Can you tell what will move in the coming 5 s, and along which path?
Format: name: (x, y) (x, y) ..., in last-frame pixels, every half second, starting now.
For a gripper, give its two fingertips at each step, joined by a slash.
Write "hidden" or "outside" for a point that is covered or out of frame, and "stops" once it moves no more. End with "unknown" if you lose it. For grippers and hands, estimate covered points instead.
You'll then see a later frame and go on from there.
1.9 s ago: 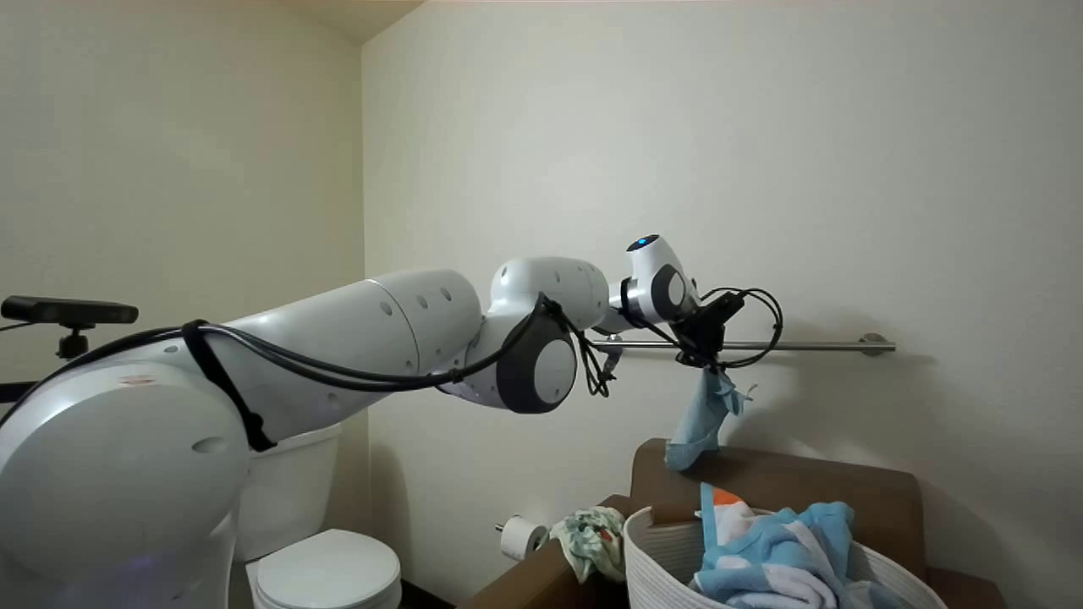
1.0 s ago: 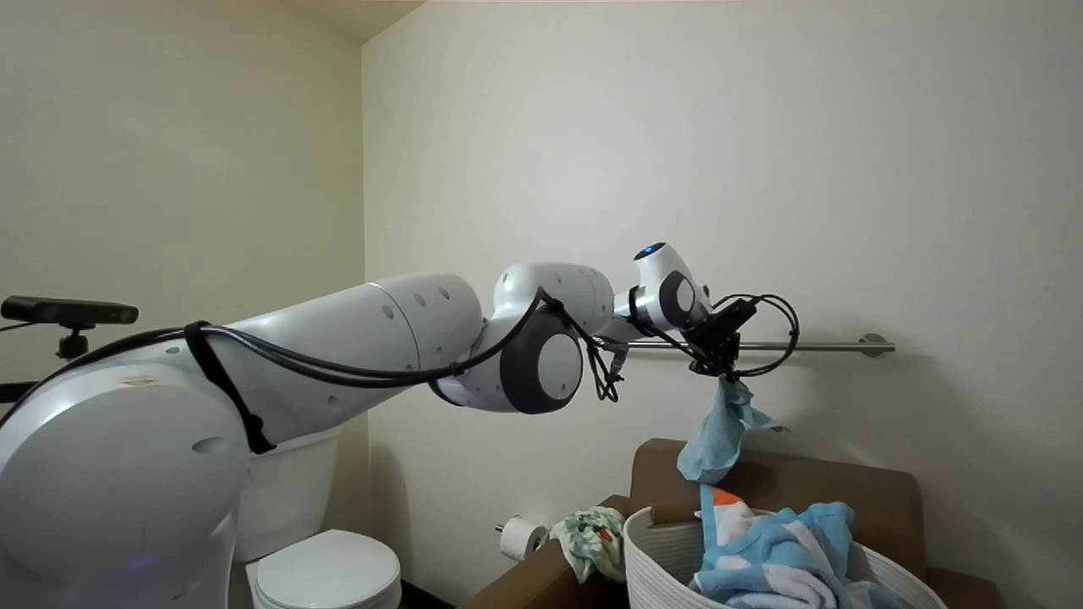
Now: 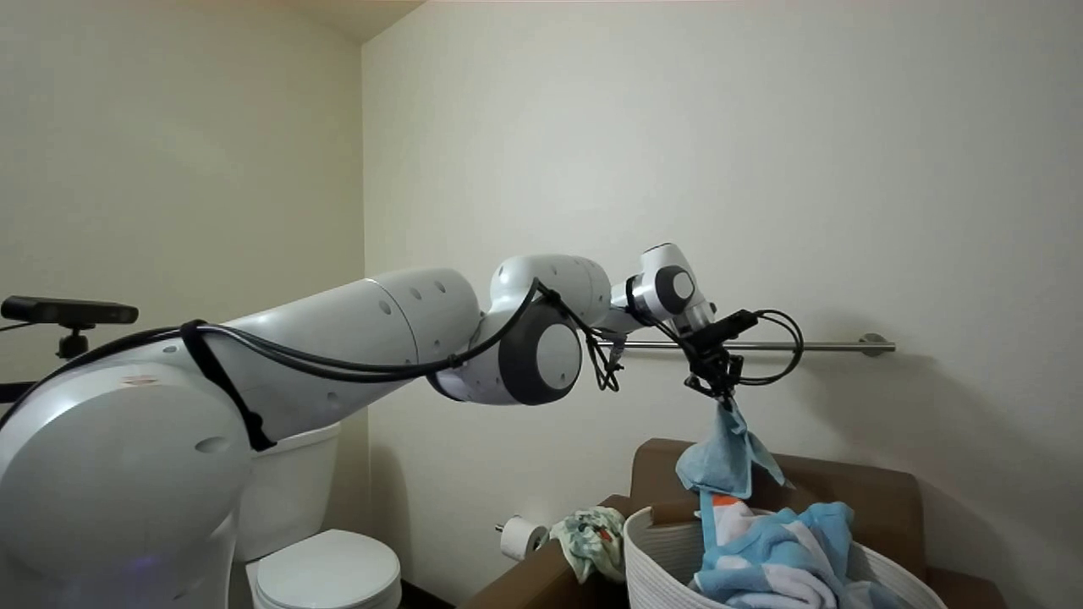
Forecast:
light blue cloth: (724, 455) (724, 456) (724, 465) (723, 474) (723, 481) (724, 488) (726, 495) (729, 503) (732, 510) (736, 519) (742, 528)
gripper: (734, 409)/(732, 409) (732, 407)/(731, 408) (722, 419)/(721, 419) (724, 436)/(723, 436) (732, 457)/(730, 457) (743, 481)/(741, 481) (752, 505)/(750, 506) (761, 527)/(759, 528) (764, 552)/(761, 552) (766, 566)/(764, 566) (772, 581)/(769, 581)

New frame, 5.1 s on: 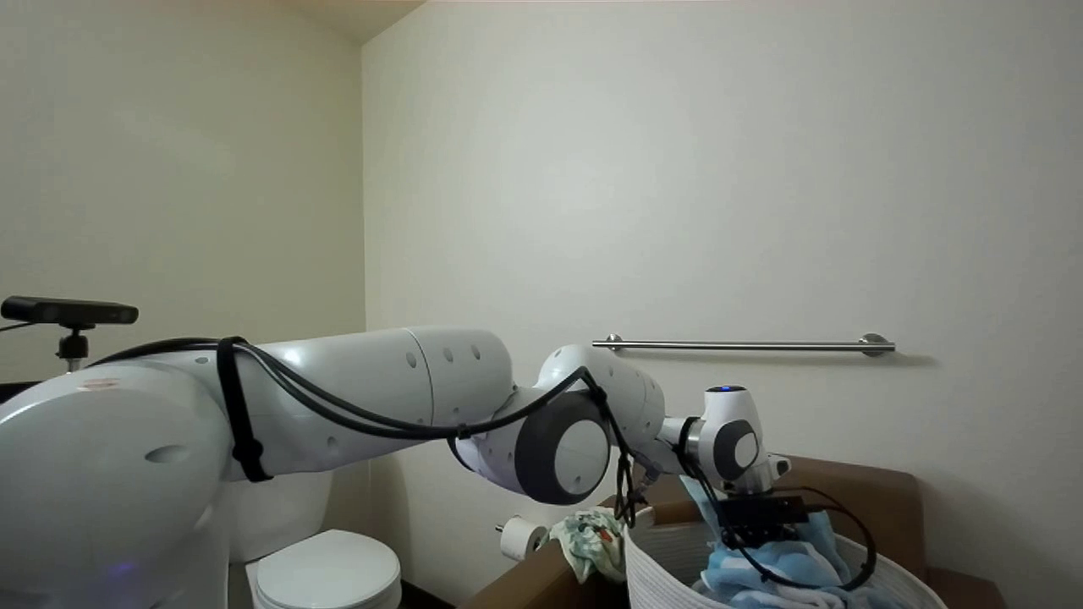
gripper: (772, 583)/(770, 583) (775, 591)/(773, 591) (773, 595)/(771, 595) (763, 596)/(761, 596) (749, 597)/(734, 599) (748, 597)/(726, 599) (748, 597)/(726, 599) (749, 594)/(726, 596) (758, 574)/(714, 581) (759, 552)/(713, 561) (756, 535)/(712, 548)

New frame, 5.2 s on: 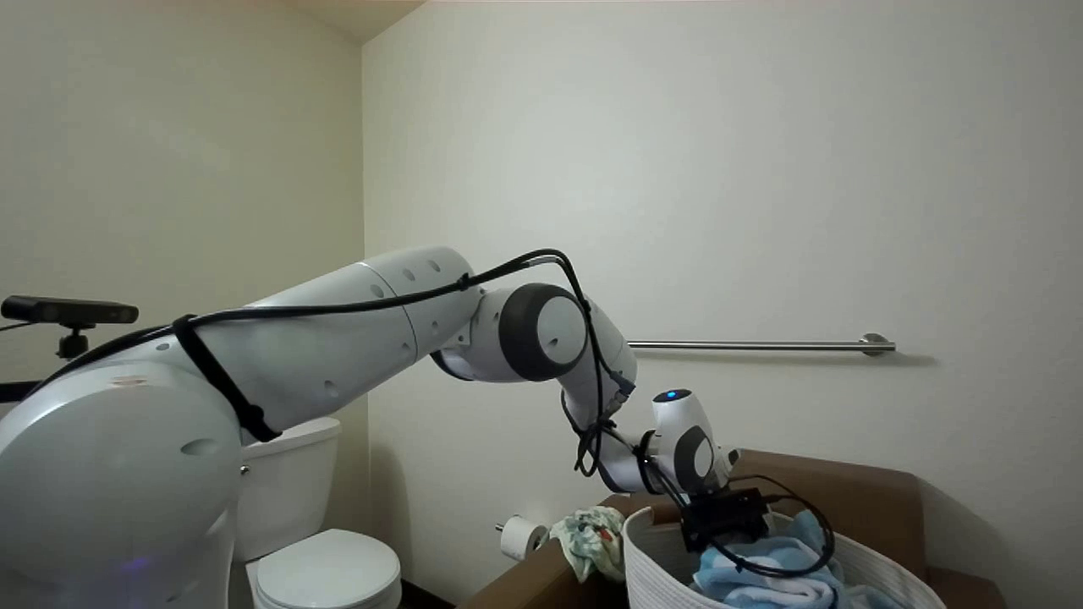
gripper: (757, 553)/(712, 565) (759, 589)/(709, 599) (731, 577)/(680, 585) (708, 545)/(657, 554) (699, 504)/(651, 516) (678, 477)/(636, 493) (658, 468)/(619, 487) (643, 476)/(605, 495) (622, 478)/(586, 497) (610, 485)/(575, 504) (605, 483)/(573, 504)

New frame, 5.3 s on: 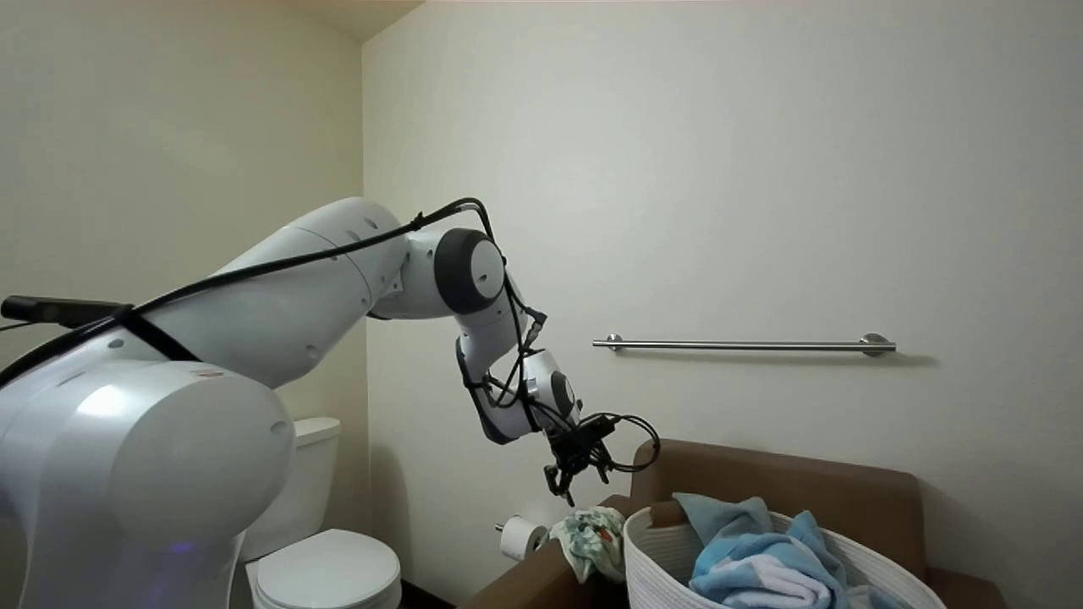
gripper: (605, 483)/(573, 504) (606, 490)/(575, 511) (601, 507)/(571, 527) (602, 514)/(572, 534) (604, 518)/(575, 539) (605, 517)/(577, 538) (600, 523)/(580, 538) (594, 531)/(589, 535) (593, 532)/(592, 533) (604, 517)/(603, 518) (621, 493)/(620, 495)

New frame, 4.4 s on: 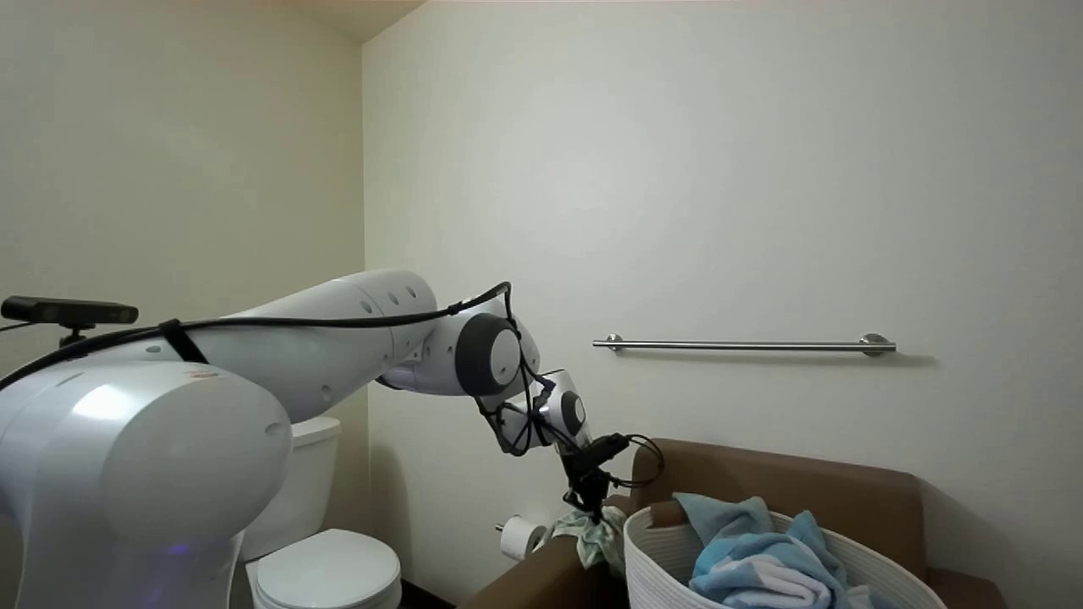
pale green patterned cloth: (591, 536) (598, 528) (605, 521) (613, 514) (623, 513) (646, 500) (689, 511) (697, 518) (701, 528) (699, 537) (694, 545)
gripper: (600, 522)/(599, 523) (619, 496)/(617, 498) (627, 495)/(625, 497) (639, 486)/(637, 487) (643, 471)/(641, 472) (669, 455)/(667, 457) (709, 453)/(705, 455) (718, 459)/(715, 460) (709, 475)/(706, 477) (722, 471)/(706, 480) (733, 462)/(697, 480)

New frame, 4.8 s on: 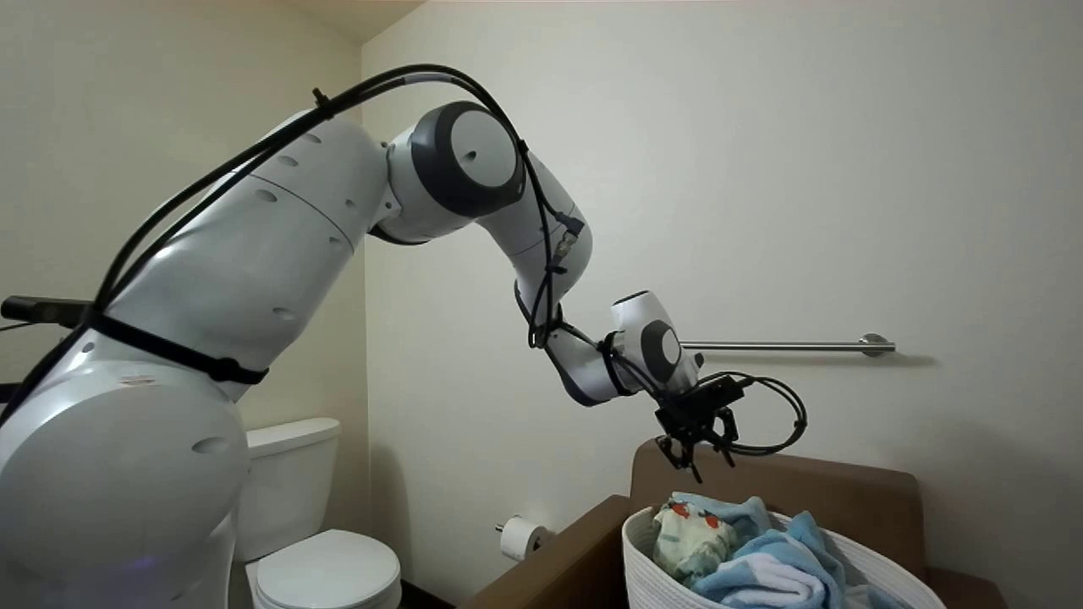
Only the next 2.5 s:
gripper: (729, 465)/(701, 480) (737, 458)/(693, 480) (742, 477)/(697, 498) (738, 518)/(686, 537) (721, 538)/(664, 555) (718, 540)/(660, 556)

